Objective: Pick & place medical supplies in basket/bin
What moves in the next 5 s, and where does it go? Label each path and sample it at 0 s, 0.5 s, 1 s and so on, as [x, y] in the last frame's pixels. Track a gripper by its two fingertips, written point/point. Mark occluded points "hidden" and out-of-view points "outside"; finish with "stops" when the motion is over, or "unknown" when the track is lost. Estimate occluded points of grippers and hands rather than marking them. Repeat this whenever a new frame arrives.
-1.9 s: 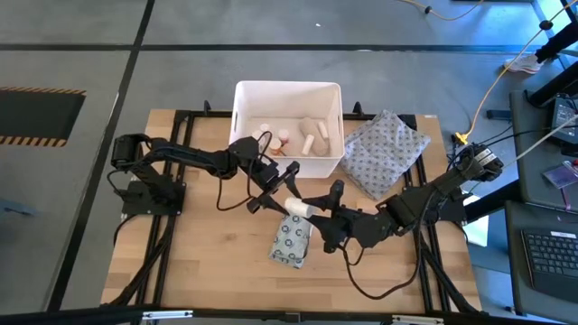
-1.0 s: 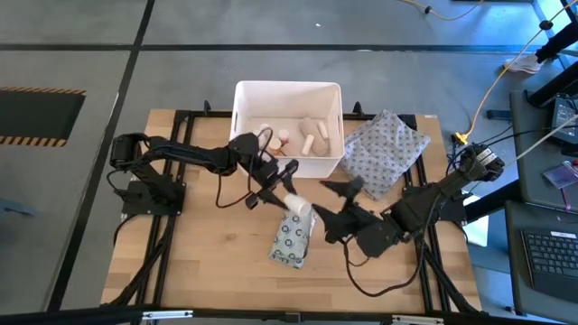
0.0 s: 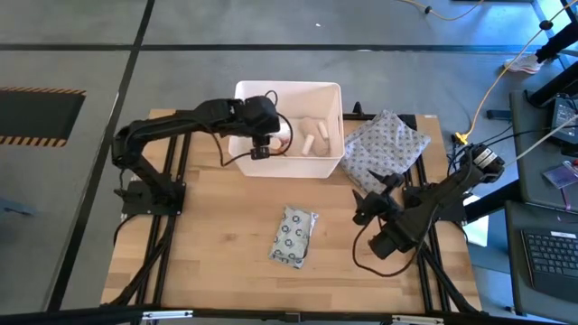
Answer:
white pill bottle: [282, 134] hidden hidden hidden hidden hidden hidden [258, 147] stops
robot's left gripper: [270, 125]/[271, 136] [260, 124]/[261, 133] [256, 121]/[253, 129] [267, 115]/[261, 122] [270, 112]/[262, 118] [274, 121]/[266, 126] [276, 124]/[268, 129] [279, 123]/[269, 129] [283, 108]/[275, 118] [281, 105]/[284, 119] [283, 133]/[283, 146]
robot's right gripper: [353, 190]/[369, 171] [354, 190]/[369, 172] [357, 188]/[372, 172] [357, 188]/[373, 172] [357, 188]/[373, 172] [357, 188]/[373, 172] [357, 188]/[373, 172] [357, 188]/[373, 172] [357, 188]/[373, 172] [354, 191]/[370, 175] [341, 214]/[357, 198]

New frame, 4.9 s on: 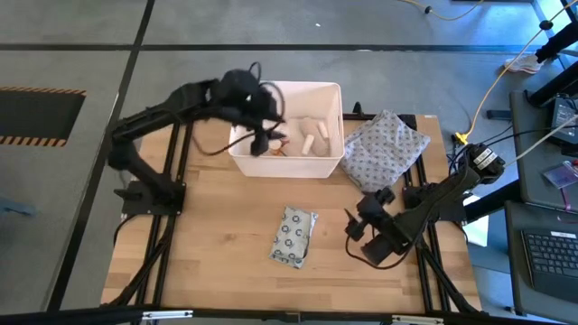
robot's left gripper: [286, 122]/[287, 136] [264, 193]/[260, 206] [258, 219]/[256, 230] [264, 226]/[265, 235] [273, 224]/[276, 231] [280, 225]/[282, 232] stops
robot's right gripper: [346, 208]/[362, 191] [328, 233]/[342, 217] [316, 248]/[327, 234] [305, 251]/[317, 243] [299, 242]/[313, 237] [299, 243]/[313, 238] [295, 235]/[310, 232] [289, 239]/[302, 234] [288, 239]/[301, 231] stops

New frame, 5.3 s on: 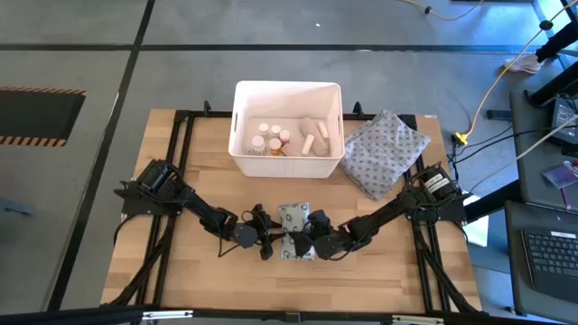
small grey patterned packet: [296, 231] [298, 227] [312, 194] [322, 145] [321, 126] [320, 127] [321, 129] [324, 132] [321, 138] [323, 140] [325, 141]
robot's left gripper: [284, 225]/[286, 233] [285, 225]/[286, 234] [270, 217]/[269, 228] [245, 186]/[246, 197] [237, 171]/[241, 181] [231, 162]/[236, 171] [228, 158]/[233, 167] stops
robot's right gripper: [289, 235]/[296, 230] [290, 237]/[296, 230] [303, 207]/[307, 195] [314, 154]/[321, 140] [305, 116]/[316, 107] [302, 117]/[311, 109] [308, 120]/[316, 113] [314, 129]/[321, 122] [309, 137]/[316, 130] [310, 137]/[318, 131] [315, 138]/[324, 133]

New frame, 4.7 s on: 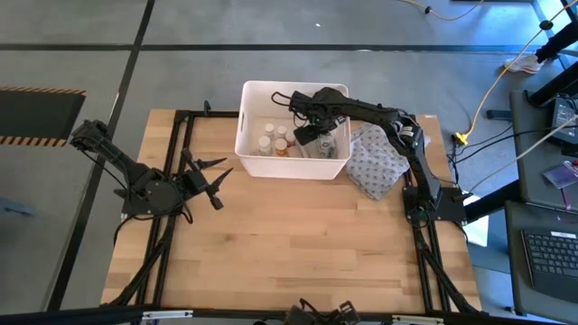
small grey patterned packet: [325, 141] [325, 141] [323, 139] [319, 132] stops
robot's left gripper: [227, 159]/[233, 167] [227, 159]/[233, 167] [227, 159]/[233, 167] [227, 159]/[233, 167] [214, 148]/[220, 155] [201, 140]/[207, 147] [200, 142]/[206, 147] [203, 149]/[208, 154] [217, 163]/[219, 171] [223, 159]/[225, 168] [227, 159]/[229, 166]
robot's right gripper: [315, 138]/[324, 133] [314, 140]/[324, 134] [315, 144]/[329, 136] [311, 109]/[327, 100] [318, 121]/[335, 107] [328, 186]/[339, 168] [326, 234]/[324, 214] [346, 228]/[341, 209] [354, 225]/[348, 205] [351, 218]/[346, 198] [355, 210]/[351, 191]

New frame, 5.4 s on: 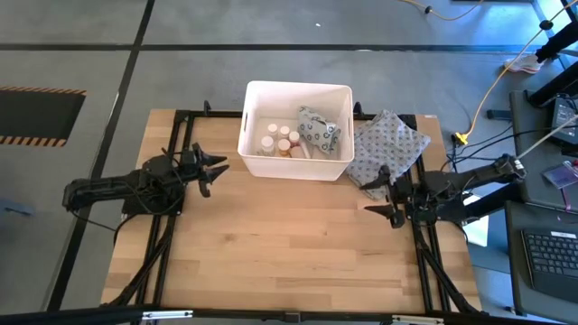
robot's left gripper: [228, 159]/[229, 166] [228, 160]/[230, 167] [229, 160]/[231, 167] [222, 146]/[226, 152] stops

